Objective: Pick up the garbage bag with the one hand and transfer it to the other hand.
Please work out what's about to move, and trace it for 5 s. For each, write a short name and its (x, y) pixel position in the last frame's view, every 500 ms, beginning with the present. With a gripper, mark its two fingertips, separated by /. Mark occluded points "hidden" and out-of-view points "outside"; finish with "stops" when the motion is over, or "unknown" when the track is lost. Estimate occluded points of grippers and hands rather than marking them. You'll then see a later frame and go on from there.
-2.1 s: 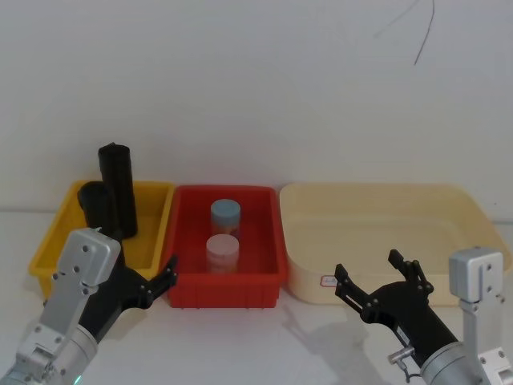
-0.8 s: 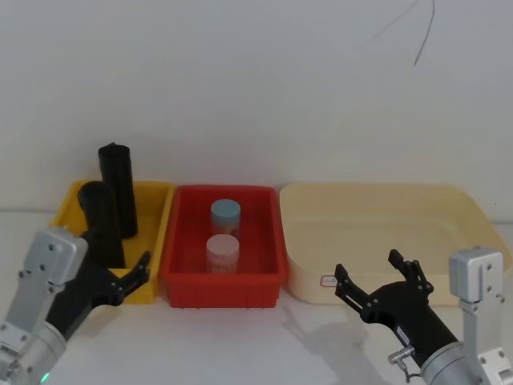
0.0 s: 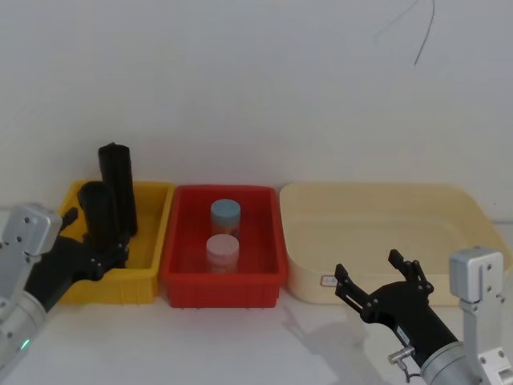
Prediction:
black garbage bag roll: (102, 229) (102, 229) (102, 229) (102, 229) (104, 226) (110, 220) (115, 214) (156, 201) (218, 196) (269, 205) (290, 209)
robot's left gripper: (77, 209)/(127, 234) (70, 202)/(119, 223) (68, 201)/(116, 220) (71, 198)/(119, 217) (78, 193)/(124, 211) (94, 191)/(121, 202) (106, 175)/(129, 186) (153, 153)/(173, 167) (215, 148)/(235, 165) (274, 161)/(292, 179) (293, 164)/(311, 182)

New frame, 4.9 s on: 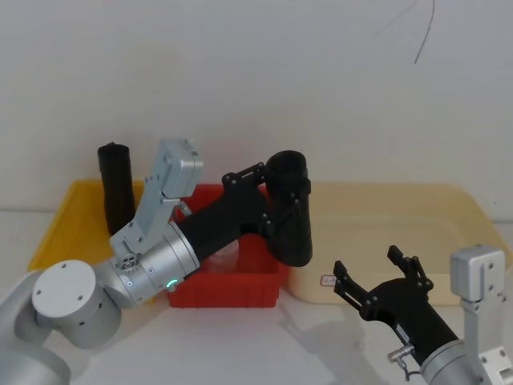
black garbage bag roll: (289, 209) (296, 210) (297, 211) (298, 211) (298, 211) (298, 211) (301, 214) (320, 214) (359, 201) (392, 218) (400, 229)
robot's left gripper: (291, 163)/(309, 181) (298, 164)/(316, 182) (300, 165)/(317, 183) (300, 165)/(318, 183) (300, 165)/(318, 183) (300, 165)/(318, 183) (300, 164)/(319, 183) (291, 156)/(328, 192) (290, 155)/(329, 194) stops
robot's right gripper: (335, 267)/(387, 251) (316, 268)/(367, 248) (298, 262)/(348, 240) (285, 254)/(333, 233) (270, 252)/(318, 230) (264, 238)/(304, 220) (273, 234)/(297, 223) (291, 238)/(315, 229) (333, 220)/(357, 214) (378, 195)/(403, 191) (387, 180)/(432, 174)

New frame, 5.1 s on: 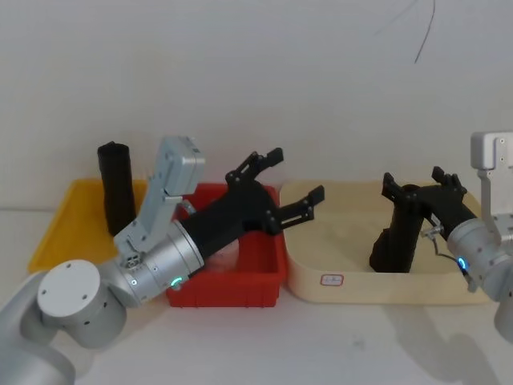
pink-lidded toothpick jar: (223, 258) (223, 258) (223, 258) (223, 258) (223, 258) (223, 258) (223, 258) (223, 258) (225, 254) (243, 232) (284, 185)
robot's left gripper: (282, 150)/(322, 188) (232, 128)/(277, 163) (167, 113)/(217, 143) (88, 107)/(144, 132) (24, 106)/(87, 128) (3, 106)/(68, 127) outside/(62, 127) stops
robot's right gripper: (384, 176)/(431, 169) (346, 152)/(394, 140) (281, 170)/(326, 151) (228, 220)/(268, 194) (214, 246)/(253, 221) (216, 257)/(253, 233) (208, 264)/(244, 239) (203, 259)/(239, 234) (206, 254)/(232, 236) (216, 231)/(241, 215) (263, 172)/(291, 160)

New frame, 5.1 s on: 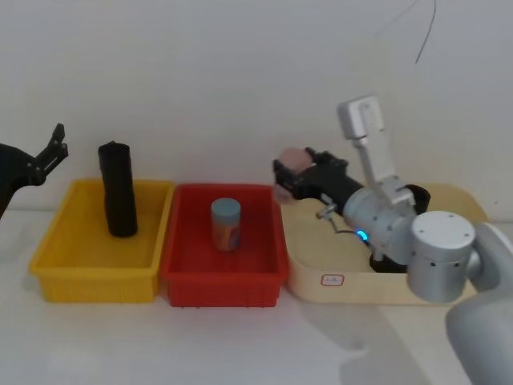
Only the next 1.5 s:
pink-lidded toothpick jar: (292, 176) (315, 199) (339, 222) (353, 236)
robot's right gripper: (278, 164)/(306, 152) (321, 177)/(349, 166) (320, 210)/(360, 194) (329, 195)/(373, 181)

